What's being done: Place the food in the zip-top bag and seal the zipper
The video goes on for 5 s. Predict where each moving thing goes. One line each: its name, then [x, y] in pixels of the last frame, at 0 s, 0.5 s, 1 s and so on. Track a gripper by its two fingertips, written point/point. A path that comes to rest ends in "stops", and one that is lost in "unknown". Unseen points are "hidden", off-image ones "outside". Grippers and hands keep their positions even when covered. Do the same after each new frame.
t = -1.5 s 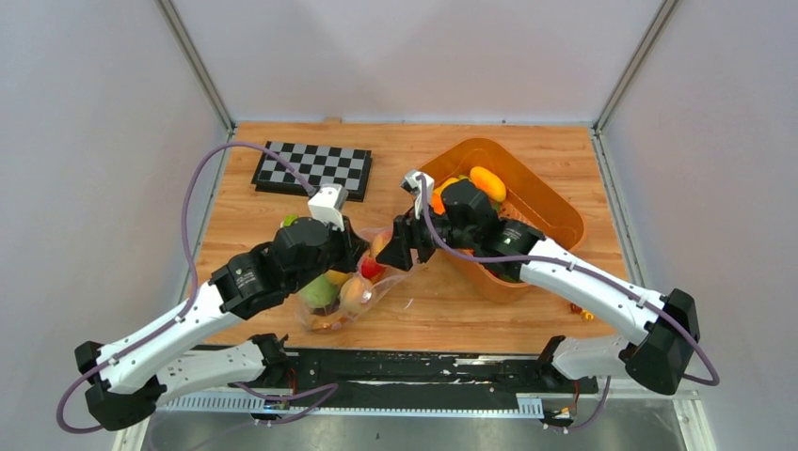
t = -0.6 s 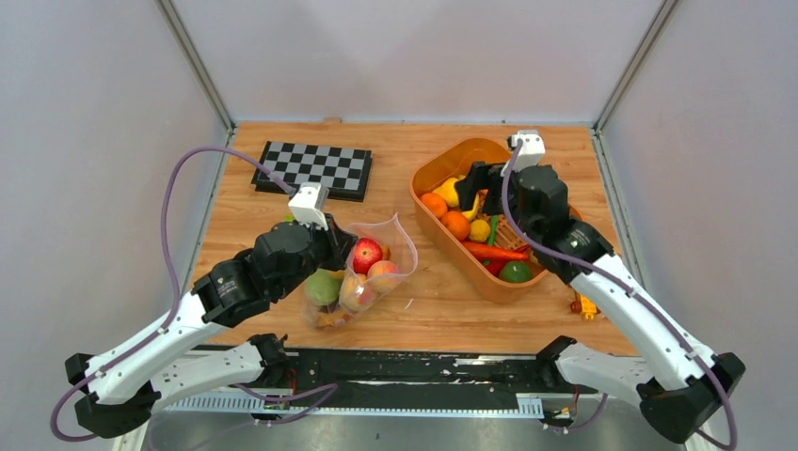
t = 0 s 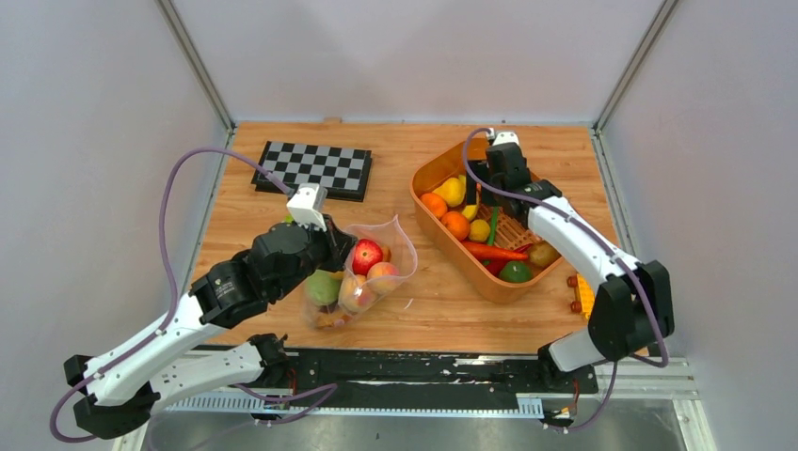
yellow-orange mango: hidden hidden hidden [481, 188] [469, 197] [442, 216] [400, 248] [387, 256] [373, 262] [361, 262] [349, 267]
robot's right gripper: [472, 193]/[504, 192] [480, 185]/[502, 171] [484, 191]/[501, 177] [484, 198]/[500, 187] [474, 210]/[494, 205] [439, 219]/[451, 215] [403, 264]/[409, 249] [393, 272]/[403, 255] [386, 278]/[398, 259] [368, 278]/[380, 260] [352, 279]/[364, 254]

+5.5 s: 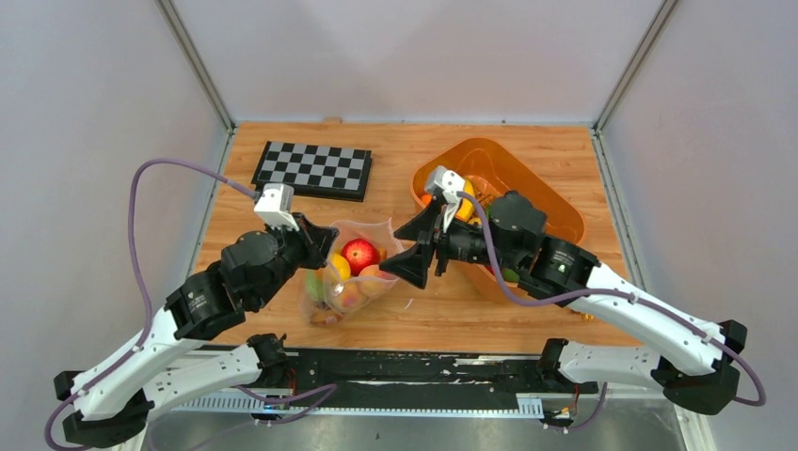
clear zip-top bag: [350, 272] [349, 271] [331, 265] [311, 265] [325, 279] [327, 279] stops
peach: [375, 279] [374, 278] [342, 283] [323, 283] [350, 290] [352, 290] stops
yellow-orange mango: [337, 269] [336, 269] [311, 265] [296, 264] [314, 279] [314, 280] [314, 281] [313, 282] [314, 283] [317, 283] [321, 284]
red apple: [359, 255] [357, 254] [340, 256] [323, 255] [339, 261] [338, 261] [338, 261] [338, 262] [339, 263] stops
light green round fruit: [317, 284] [317, 284] hidden hidden [293, 299] stops
robot's left gripper: [337, 229]/[337, 229] [337, 228]/[337, 228] [303, 223]/[303, 223] [283, 221]/[283, 221] [322, 238]/[322, 238] [325, 236]/[325, 236] [327, 238]/[327, 238] [326, 239]/[326, 239] [329, 240]/[329, 240] [332, 240]/[332, 240] [338, 240]/[338, 240]
robot's right gripper: [380, 263]/[393, 234] [388, 254]/[401, 245] [350, 253]/[350, 252] [327, 252]/[328, 251] [368, 254]/[383, 245] [434, 191]/[470, 182] [443, 189]/[467, 188] [439, 194]/[461, 193] [450, 202]/[466, 200] [472, 195]/[485, 196] [446, 185]/[471, 188]

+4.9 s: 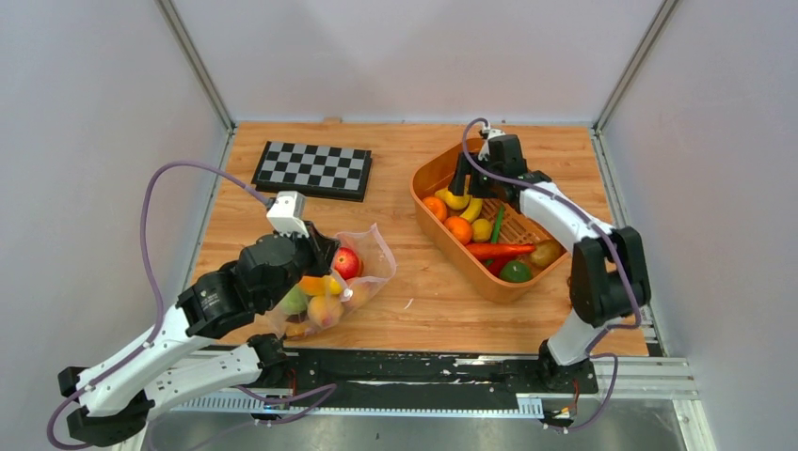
clear zip-top bag: [333, 280] [330, 280] [330, 280] [331, 281] [334, 282] [333, 284] [337, 284] [338, 282] [339, 279] [371, 264] [370, 266]
peach: [357, 293] [355, 293] [355, 293] [356, 293] [359, 293] [359, 294] [358, 295] [357, 295] [358, 292] [385, 271] [391, 268]
yellow-orange mango: [322, 284] [318, 284] [318, 284] [319, 284] [323, 284] [323, 284] [322, 284] [322, 283] [320, 282] [350, 261] [349, 274]
yellow pear: [455, 198] [455, 199] [461, 204] [461, 201] [421, 223] [370, 253] [368, 276] [367, 273] [365, 270] [367, 245] [363, 273]
red apple: [345, 263] [343, 263] [343, 263] [344, 263] [348, 264] [349, 264] [347, 261] [346, 259] [345, 257] [381, 248] [373, 247]
robot's left gripper: [338, 240]/[338, 240] [335, 240]/[335, 240] [336, 240]/[336, 240] [339, 240]/[339, 240] [345, 240]/[345, 240] [346, 241]/[346, 241] [342, 240]/[342, 240] [341, 239]/[341, 239] [339, 238]/[339, 238] [348, 228]/[354, 230] [336, 222]/[353, 228]
robot's right gripper: [451, 187]/[475, 189] [444, 191]/[467, 193] [452, 196]/[475, 199] [466, 188]/[491, 190] [408, 233]/[426, 222] [363, 256]/[383, 239] [363, 260]/[384, 237] [389, 257]/[405, 249] [389, 267]/[390, 266] [378, 237]/[379, 236] [384, 233]/[385, 232]

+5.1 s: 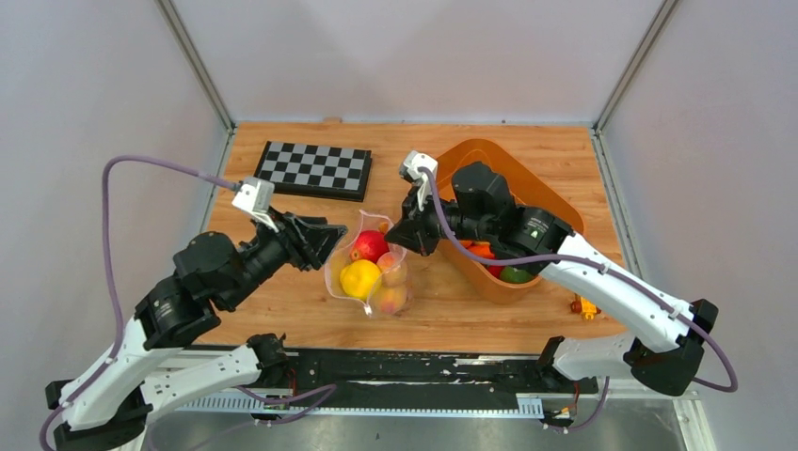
clear zip-top bag: [369, 267] [394, 296] [398, 295] [397, 291] [396, 292] [396, 293] [394, 291] [391, 286] stops
peach: [391, 268] [407, 284] [400, 284] [399, 279] [399, 278] [399, 279] [398, 276] [395, 270] [393, 265] stops
yellow-orange mango: [348, 277] [376, 318] [391, 326] [391, 322] [390, 321] [390, 321] [391, 319] [393, 314] stops
yellow pear: [362, 279] [394, 316] [419, 306] [420, 299] [419, 298] [420, 298] [420, 293] [419, 284] [419, 278] stops
red apple: [370, 247] [374, 281] [372, 297] [369, 293] [368, 290] stops
robot's left gripper: [329, 219]/[348, 226] [345, 218]/[368, 243] [346, 234]/[362, 268] [352, 237]/[366, 268] [360, 236]/[374, 272] [365, 251]/[368, 261] [359, 252]/[359, 252] [349, 245]/[349, 245] stops
robot's right gripper: [386, 236]/[386, 235] [394, 257]/[394, 256] [390, 256]/[390, 255] [386, 240]/[386, 239] [386, 247]/[386, 246] [384, 250]/[384, 249] [393, 249]/[395, 221] [443, 261]/[456, 223] [445, 272]/[456, 242] [437, 273]/[439, 256] [436, 270]/[437, 264]

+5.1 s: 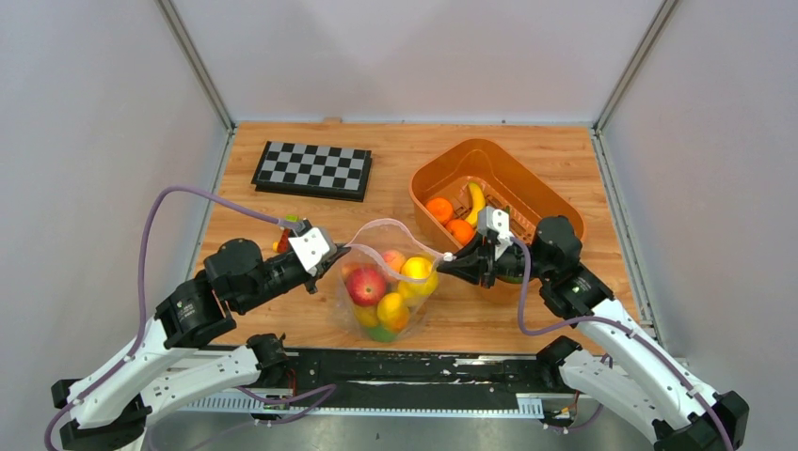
clear zip-top bag: [389, 282] [389, 282] [395, 272] [405, 266] [417, 273] [423, 280] [424, 282] [425, 282] [425, 287] [415, 289] [404, 286]
peach: [391, 264] [391, 265] [402, 258] [413, 252] hidden hidden hidden hidden hidden [411, 264] [403, 265]
yellow-orange mango: [393, 311] [394, 305] [395, 297] [394, 287] [399, 290] [404, 297] [404, 299] [405, 298] [407, 300] stops
yellow pear: [418, 278] [419, 273] [421, 267] [424, 262] [427, 269] [429, 277] [430, 278] [431, 276] [431, 275] [427, 272] [423, 271]
red apple: [365, 285] [364, 283] [372, 269] [385, 253] [399, 254] [402, 262] [403, 263] [403, 263] [400, 266] [389, 272] [380, 279]
light green round fruit: [383, 326] [385, 322] [395, 315] [402, 312] [410, 319] [418, 326] [419, 328] [420, 328] [424, 328] [426, 321] [427, 314]
robot's left gripper: [351, 247]/[351, 247] [336, 245]/[336, 245] [327, 241]/[332, 246] [339, 201]/[367, 241] [433, 222]/[437, 266] [458, 236]/[455, 262] [457, 250]/[455, 266] [451, 256]/[451, 256] [443, 253]/[443, 253] [425, 248]/[425, 248] [419, 250]/[419, 250]
robot's right gripper: [436, 267]/[436, 265] [443, 260]/[443, 259] [444, 255]/[444, 254] [437, 256]/[437, 255] [439, 262]/[439, 261] [440, 268]/[440, 267] [441, 269]/[441, 268] [441, 269]/[441, 268] [443, 266]/[443, 265] [442, 261]/[442, 260] [432, 270]/[434, 242]

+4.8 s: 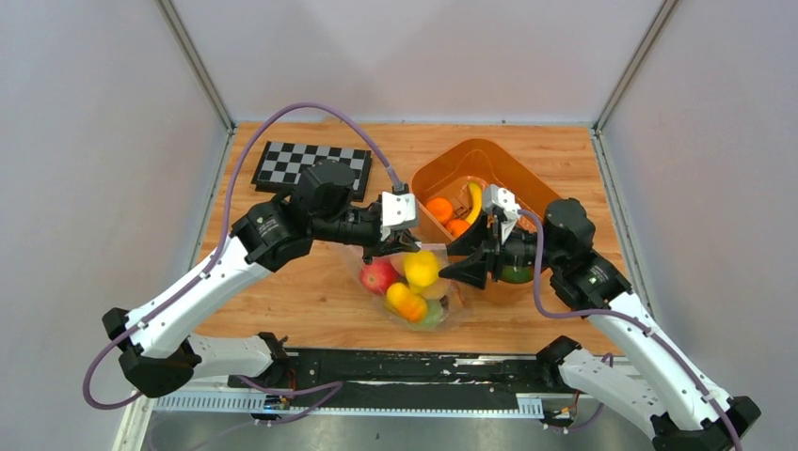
yellow-orange mango: [407, 301] [410, 306] [413, 307] [414, 306] [416, 304] [420, 301] stops
yellow pear: [421, 269] [424, 274] [428, 274] [431, 273] [433, 271] [436, 271] [439, 271] [440, 272] stops
robot's left gripper: [419, 248]/[419, 248] [421, 252]/[421, 252] [417, 251]/[417, 251] [399, 251]/[399, 251] [381, 253]/[381, 253] [389, 253]/[389, 253] [395, 252]/[395, 252] [397, 253]/[397, 253] [396, 253]/[396, 253] [391, 253]/[391, 253] [377, 252]/[377, 252]
robot's right gripper: [438, 271]/[440, 252] [421, 260]/[422, 248] [425, 257]/[426, 256] [434, 252]/[434, 251] [433, 251]/[433, 250] [417, 256]/[422, 223] [406, 252]/[406, 229] [400, 253]/[400, 250] [402, 255]/[402, 251] [407, 253]/[407, 252] [412, 252]/[412, 251]

